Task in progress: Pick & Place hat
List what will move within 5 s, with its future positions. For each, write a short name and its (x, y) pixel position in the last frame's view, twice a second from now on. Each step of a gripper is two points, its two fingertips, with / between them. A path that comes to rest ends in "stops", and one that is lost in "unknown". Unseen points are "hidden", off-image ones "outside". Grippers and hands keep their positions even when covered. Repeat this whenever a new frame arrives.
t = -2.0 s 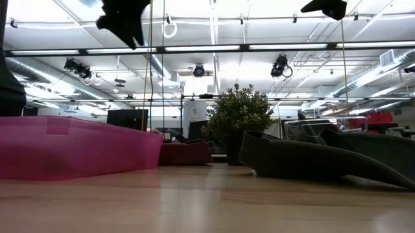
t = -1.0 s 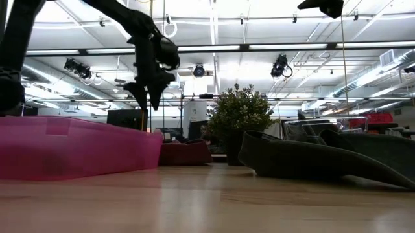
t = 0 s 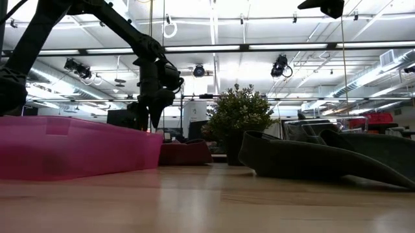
maroon visor hat: (178, 153) (178, 153) (178, 153) (178, 153) (178, 153) (178, 153) (177, 137) (172, 95) (169, 59) (174, 58) (179, 55)
robot's left gripper: (145, 130)/(154, 128) (127, 143)/(138, 141) (120, 158)/(133, 154) (127, 160)/(140, 154) (131, 160)/(144, 154) (134, 161)/(140, 158) (137, 143)/(137, 143) (142, 91)/(142, 91) (142, 44)/(142, 44) (160, 31)/(159, 32) (161, 21)/(161, 21)

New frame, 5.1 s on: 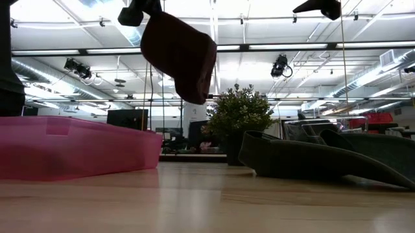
maroon visor hat: (180, 54) (191, 37) (194, 32) (196, 30) (196, 26) (204, 24) (220, 5) (228, 0) (230, 0) stops
robot's left gripper: (162, 19)/(162, 19) (169, 2)/(169, 2) outside outside outside outside/(174, 2) outside/(183, 2) outside outside outside outside
robot's right gripper: outside/(294, 12) outside/(267, 17) (240, 7)/(243, 33) (223, 10)/(220, 30) (226, 10)/(224, 14) (230, 5)/(230, 5) outside outside outside outside outside

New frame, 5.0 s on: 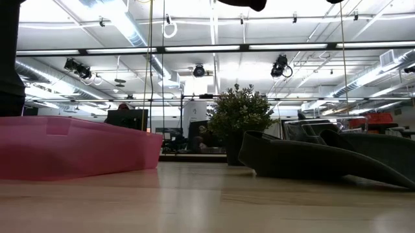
maroon visor hat: (233, 0) (233, 0) (225, 0) (226, 0) (230, 19) (201, 36) (161, 45) (105, 29) (30, 29) (25, 43) (82, 67)
robot's left gripper: outside outside outside outside outside (167, 1)/(167, 1) (148, 13)/(148, 13) outside outside (22, 7)/(20, 6) (94, 41)/(93, 41)
robot's right gripper: outside outside outside outside outside/(293, 2) outside/(295, 13) outside/(295, 14) outside/(294, 17) outside/(294, 20) outside/(293, 23) outside/(292, 27)

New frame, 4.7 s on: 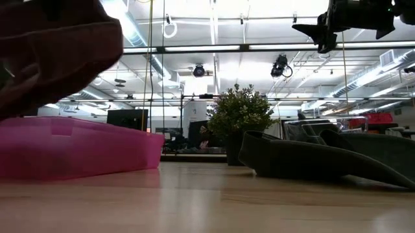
maroon visor hat: (42, 52) (108, 76) (107, 97) (95, 115) (80, 125) (68, 131) (64, 137) stops
robot's left gripper: (56, 21)/(56, 20) (101, 49)/(101, 49) (107, 74)/(107, 74) (97, 93)/(97, 93) (87, 119)/(84, 120) (82, 126)/(64, 126) (65, 128)/(19, 109) (83, 85)/(44, 51) (177, 42)/(182, 15) (205, 31)/(220, 6) (210, 35)/(222, 13)
robot's right gripper: outside/(293, 25) outside/(292, 27) outside/(291, 29) (294, 3)/(292, 33) (294, 3)/(292, 33) (294, 6)/(292, 37) (294, 5)/(292, 36) (296, 2)/(294, 34) outside/(323, 30) (371, 42)/(395, 77) (392, 39)/outside

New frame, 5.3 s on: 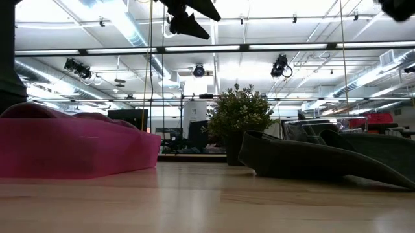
dark green visor hat: (340, 159) (340, 159) (340, 159) (340, 159) (340, 159) (340, 159) (340, 141) (332, 64) (299, 8) (270, 0) (256, 0)
robot's left gripper: (210, 37)/(220, 20) (210, 41)/(218, 26) (211, 41)/(220, 23) (218, 30)/(227, 8) (219, 28)/(229, 3) (219, 28)/(229, 3) (219, 28)/(229, 4) (220, 26)/(229, 3) (226, 15)/outside (229, 11)/outside outside
robot's right gripper: (400, 11)/outside outside outside outside (398, 154)/outside (392, 157)/outside outside (406, 58)/(406, 59) (346, 13)/(346, 13) (318, 1)/(318, 1) outside

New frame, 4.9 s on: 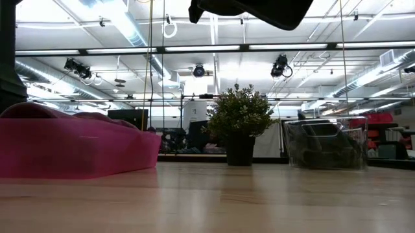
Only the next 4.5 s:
robot's left gripper: (233, 1)/outside outside outside outside outside outside outside outside outside outside
robot's right gripper: (306, 0)/(306, 0) outside outside outside outside outside outside outside outside outside

